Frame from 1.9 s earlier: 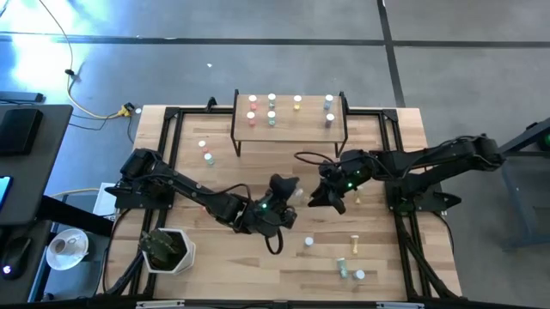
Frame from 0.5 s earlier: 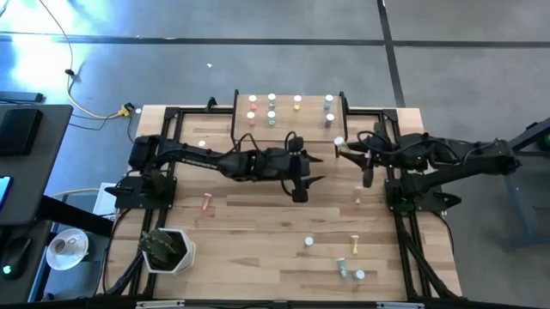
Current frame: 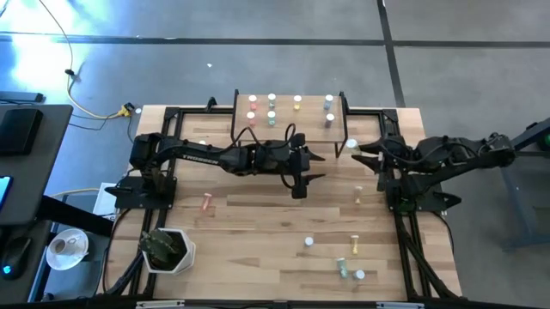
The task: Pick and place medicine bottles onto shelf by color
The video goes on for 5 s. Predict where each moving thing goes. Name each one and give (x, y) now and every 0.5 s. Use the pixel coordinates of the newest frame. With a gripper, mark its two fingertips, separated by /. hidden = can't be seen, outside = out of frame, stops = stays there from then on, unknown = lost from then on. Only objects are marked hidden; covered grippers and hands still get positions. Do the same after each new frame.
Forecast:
yellow bottle with white cap: (353, 147) (374, 139) (352, 157) (332, 170) (331, 174) (332, 175) (332, 174) (333, 174) (333, 174) (331, 172) (327, 170)
robot's left gripper: (325, 161)/(325, 174) (333, 149)/(335, 164) (336, 156)/(336, 171) (336, 163)/(335, 178) (336, 165)/(335, 179) (337, 169)/(336, 180) (337, 170)/(336, 179) (336, 171)/(336, 178) (336, 171)/(336, 178) (334, 171)/(334, 177) (328, 165)/(328, 172)
robot's right gripper: (352, 155)/(353, 149) (367, 149)/(367, 143) (347, 170)/(347, 164) (329, 179)/(329, 173) (328, 183)/(328, 177) (329, 184)/(329, 178) (329, 184)/(329, 177) (328, 183)/(328, 176) (327, 188)/(326, 175) (324, 185)/(326, 174) (333, 174)/(337, 164)

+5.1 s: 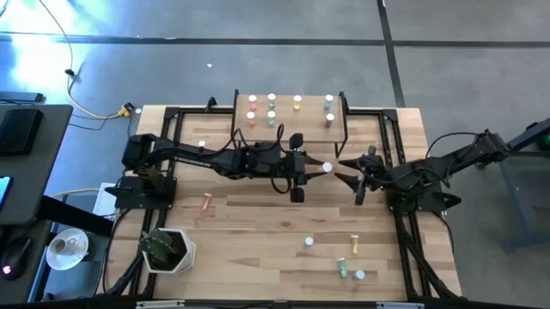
yellow bottle with white cap: (327, 169) (311, 175) (300, 176) (296, 177) stops
robot's left gripper: (326, 165)/(327, 171) (312, 172)/(312, 178) (301, 174)/(301, 180) stops
robot's right gripper: (334, 173)/(338, 163) (337, 170)/(339, 158) (338, 171)/(339, 158) (323, 173)/(324, 159) (304, 184)/(304, 172) (290, 182)/(291, 169) (285, 183)/(287, 171) (289, 178)/(290, 165) (301, 188)/(302, 174) (295, 185)/(296, 171) (293, 178)/(294, 166)

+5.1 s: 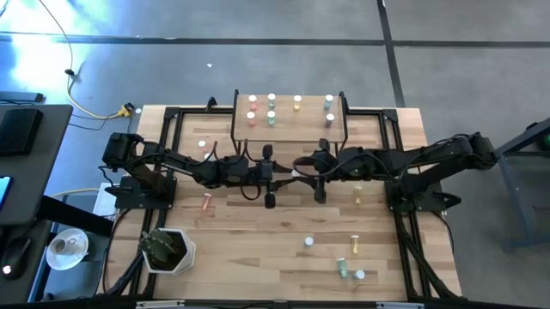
yellow bottle with white cap: (296, 175) (296, 173) (296, 173) (296, 173) (296, 173) (299, 169) (312, 151) (317, 130) (303, 117) (297, 119) (297, 119)
robot's left gripper: (297, 173)/(298, 179) (297, 171)/(298, 177) (298, 169)/(298, 176) (298, 170)/(298, 176) (298, 169)/(298, 176) (296, 163)/(298, 175) (285, 155)/(288, 169) (266, 148)/(269, 163) (257, 151)/(260, 164) stops
robot's right gripper: (293, 177)/(294, 165) (293, 178)/(294, 166) (292, 178)/(293, 165) (292, 175)/(293, 168) (292, 175)/(293, 168) (294, 173)/(295, 166) (307, 151)/(310, 144) (313, 126)/(318, 120) (298, 114)/(302, 110) (293, 115)/(297, 112) (293, 116)/(297, 112)

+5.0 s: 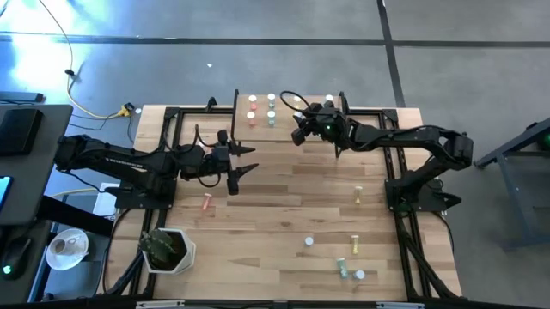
robot's right gripper: (293, 116)/(297, 112) (292, 118)/(297, 115) (293, 119)/(297, 115) (292, 120)/(298, 114) (292, 117)/(300, 111) (296, 116)/(302, 110) (302, 137)/(308, 128) (312, 159)/(317, 150) (322, 174)/(328, 165) (329, 191)/(334, 183) (347, 178)/(354, 171)

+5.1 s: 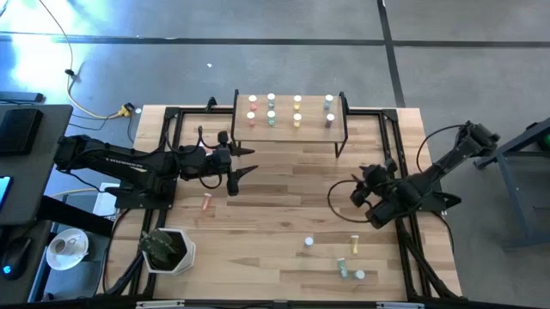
robot's left gripper: (255, 152)/(258, 166) (256, 152)/(258, 166) (256, 153)/(258, 167) (256, 165)/(258, 179) (256, 173)/(257, 187) stops
robot's right gripper: (352, 174)/(359, 168) (362, 174)/(369, 169) (368, 172)/(376, 167) (369, 177)/(376, 173) (361, 184)/(368, 180) (354, 192)/(362, 189) (356, 200)/(368, 197) (354, 199)/(366, 198) (353, 201)/(364, 199) (357, 200)/(363, 199) (352, 198)/(356, 197)

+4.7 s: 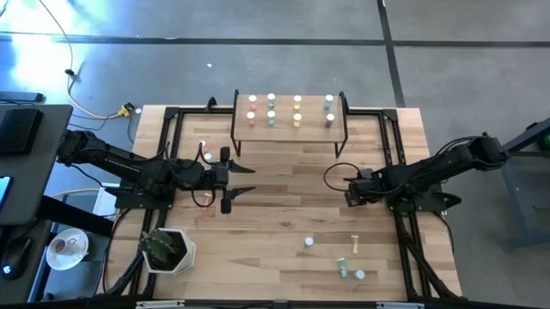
pale yellow bottle with white cap: hidden hidden (319, 185) (309, 182) (305, 189) (301, 196) (292, 197) (283, 197) stops
robot's left gripper: (256, 173)/(256, 187) (256, 173)/(256, 188) (257, 172)/(257, 186) (258, 171)/(259, 185) (259, 168)/(261, 185) (271, 176)/(271, 194) (285, 185)/(285, 204) (286, 184)/(285, 203) (286, 186)/(285, 201) (286, 189)/(285, 200) (286, 191)/(285, 199)
robot's right gripper: (357, 200)/(362, 199) (342, 198)/(346, 196) (313, 196)/(315, 193) (305, 189)/(304, 184) (304, 201)/(302, 196) (296, 203)/(294, 198) (283, 206)/(282, 201) (279, 205)/(278, 200) stops

